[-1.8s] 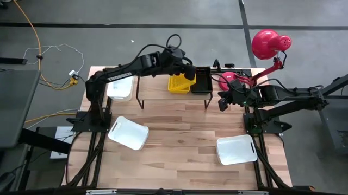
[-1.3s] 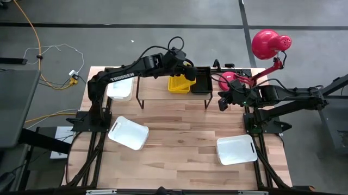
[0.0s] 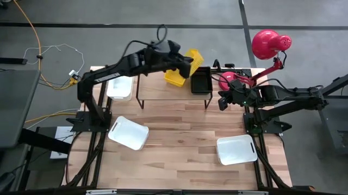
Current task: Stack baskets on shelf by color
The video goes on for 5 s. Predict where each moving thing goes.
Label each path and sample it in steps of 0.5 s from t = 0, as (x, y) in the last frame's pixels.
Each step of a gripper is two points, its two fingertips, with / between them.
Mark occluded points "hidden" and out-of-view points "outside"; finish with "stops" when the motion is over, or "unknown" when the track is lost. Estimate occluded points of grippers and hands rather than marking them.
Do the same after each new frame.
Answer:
yellow basket: (184, 67) (179, 67) (180, 67) (181, 68) (181, 73) (181, 78) (180, 81) stops
robot's left gripper: (192, 59)/(192, 59) (176, 79)/(176, 79) (180, 75)/(180, 75) (179, 78)/(179, 78) (179, 81)/(179, 81) (181, 84)/(181, 84) (183, 85)/(183, 87) (185, 78)/(186, 86) (178, 87)/(179, 93) (163, 88)/(164, 93) (163, 88)/(164, 93)

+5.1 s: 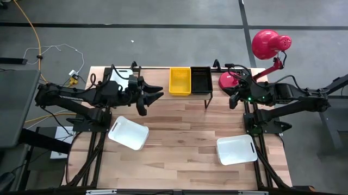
white basket: (237, 150) (237, 150) (237, 150) (237, 150) (237, 150) (237, 150) (237, 150) (237, 150) (229, 147) (217, 143) (198, 128)
robot's left gripper: (163, 88)/(164, 93) (163, 88)/(164, 93) (163, 89)/(164, 93) (163, 88)/(164, 93) (164, 88)/(164, 93) (164, 89)/(164, 94) (164, 89)/(164, 94) (164, 89)/(164, 93) (163, 87)/(164, 92) (163, 87)/(164, 92) (151, 79)/(149, 84)
robot's right gripper: (222, 89)/(222, 89) (222, 89)/(222, 89) (221, 114)/(224, 111) (241, 141)/(248, 137) (247, 149)/(255, 146) (245, 149)/(254, 146) (247, 145)/(256, 143) (246, 143)/(255, 141) (246, 140)/(247, 140) (232, 138)/(232, 138) (211, 104)/(211, 104)

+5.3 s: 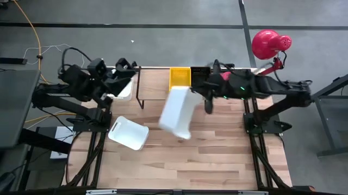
white basket: (180, 112) (155, 96) (155, 88) (154, 82) (152, 77) (154, 75) (158, 74) (158, 74) (158, 75) (157, 77) (156, 80)
robot's left gripper: (135, 72)/(131, 78) (127, 70)/(122, 77) (128, 69)/(123, 76) (128, 64)/(125, 71) (129, 61)/(126, 68) (130, 61)/(128, 68) (148, 62)/(150, 67) (158, 84)/(159, 89) (158, 87)/(159, 95) (159, 86)/(160, 95) (156, 95)/(157, 104)
robot's right gripper: (191, 88)/(191, 88) (163, 73)/(163, 73) (160, 68)/(160, 68) (161, 66)/(161, 66) (162, 63)/(162, 62) (162, 65)/(164, 58) (180, 70)/(181, 64) (199, 87)/(200, 80) (208, 98)/(210, 92) (212, 104)/(215, 97) (215, 107)/(217, 99)

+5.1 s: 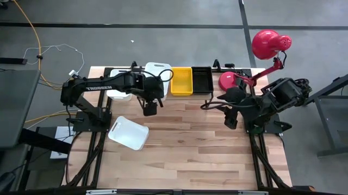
robot's left gripper: (157, 96)/(157, 105) (157, 99)/(158, 108) (162, 93)/(162, 102) (165, 75)/(167, 85) (165, 67)/(167, 78) (156, 75)/(155, 84) (150, 71)/(149, 81) (150, 72)/(149, 81) (150, 71)/(149, 80) (150, 70)/(149, 79) (142, 84)/(144, 92)
robot's right gripper: (216, 107)/(218, 99) (216, 104)/(219, 96) (216, 103)/(219, 96) (216, 102)/(219, 94) (217, 102)/(220, 94) (217, 101)/(220, 93) (217, 101)/(220, 94) (224, 107)/(227, 100) (224, 100)/(227, 95) (226, 93)/(229, 89) (225, 93)/(229, 89)

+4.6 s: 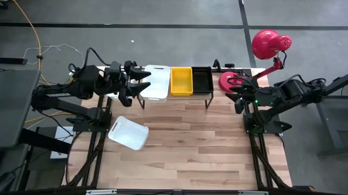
white basket: (121, 84) (121, 84) (121, 84) (121, 84) (121, 84) (121, 84) (121, 84) (117, 66) (123, 46) (147, 54) (158, 67)
robot's left gripper: (151, 73)/(150, 82) (139, 89)/(141, 97) (122, 94)/(127, 102) (117, 95)/(120, 103) (124, 92)/(125, 100) (123, 95)/(124, 102) (125, 98)/(125, 99) (128, 81)/(128, 81) (132, 60)/(132, 60) (154, 76)/(154, 76) (159, 91)/(159, 91)

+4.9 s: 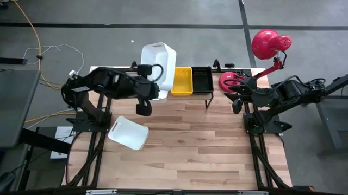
white basket: (158, 67) (159, 70) (159, 72) (157, 69) (156, 70) (155, 72) (155, 75) (156, 79) (155, 81) stops
robot's left gripper: (159, 89)/(159, 89) (162, 94)/(162, 94) (161, 92)/(161, 92) (160, 88)/(160, 88) (152, 87)/(152, 87) (154, 90)/(154, 90) (156, 94)/(156, 94) (157, 96)/(157, 96) (157, 91)/(156, 96) (158, 80)/(158, 88) (162, 69)/(166, 73)

